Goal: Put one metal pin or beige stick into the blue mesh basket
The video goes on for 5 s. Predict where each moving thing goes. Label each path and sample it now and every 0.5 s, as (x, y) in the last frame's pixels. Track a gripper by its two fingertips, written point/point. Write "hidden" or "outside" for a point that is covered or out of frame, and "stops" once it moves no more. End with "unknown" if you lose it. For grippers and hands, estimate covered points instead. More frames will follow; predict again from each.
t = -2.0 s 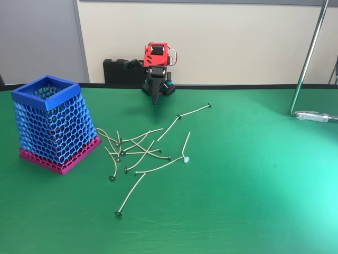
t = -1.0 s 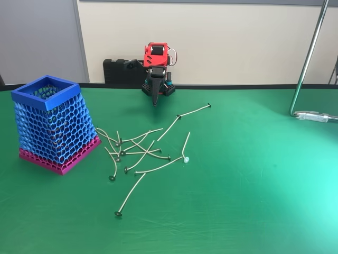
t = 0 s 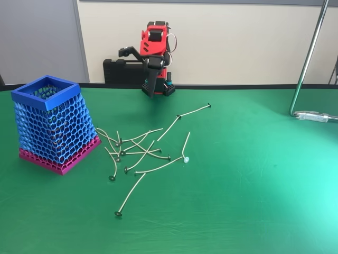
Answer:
gripper: (151, 98)/(151, 98) (150, 88)/(150, 88) (143, 92)/(143, 92) (149, 104)/(149, 104) (154, 121)/(154, 121) (152, 132)/(152, 132) (150, 133)/(151, 133) (150, 139)/(163, 138) (150, 144)/(163, 144) (153, 147)/(165, 146) (154, 147)/(167, 147)

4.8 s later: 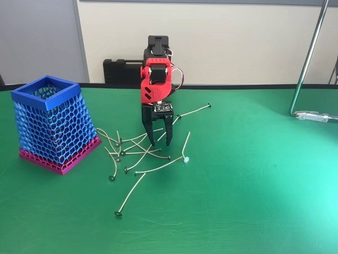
beige wick with metal tab: (135, 153) (135, 153) (135, 153) (134, 153) (132, 150) (140, 143) (156, 135) (165, 120) (133, 90) (100, 61) (69, 46)
beige wick with metal tab: (137, 144) (137, 144) (137, 144) (137, 144) (136, 141) (141, 135) (153, 129) (161, 128) (156, 131) (151, 134) (148, 137)
beige wick with metal tab: (151, 152) (151, 152) (151, 152) (149, 153) (145, 153) (149, 149) (159, 143) (168, 142) (164, 146) (161, 149) (159, 151)
beige wick with metal tab: (141, 158) (141, 158) (141, 158) (140, 159) (138, 157) (144, 153) (155, 153) (164, 159) stops
gripper: (154, 147)/(167, 146) (154, 149)/(167, 149) (154, 150)/(166, 149) (154, 150)/(162, 150) (154, 149)/(154, 149) (163, 149)/(163, 149) (183, 137)/(183, 137) (191, 111)/(191, 111) (158, 87)/(158, 87) (104, 47)/(104, 47) (56, 26)/(56, 26)

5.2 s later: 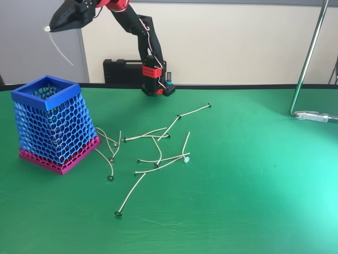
beige wick with metal tab: (58, 48) (46, 69) (50, 74) (45, 75) hidden hidden hidden hidden hidden hidden hidden
gripper: (48, 30)/(48, 30) (37, 55)/(37, 55) (36, 67)/(36, 67) (31, 70)/(28, 65) (32, 74)/(29, 68) (60, 66)/(60, 66) (113, 62)/(113, 62) (144, 83)/(144, 83) (149, 99)/(149, 99) (153, 109)/(153, 109) (156, 106)/(156, 106)

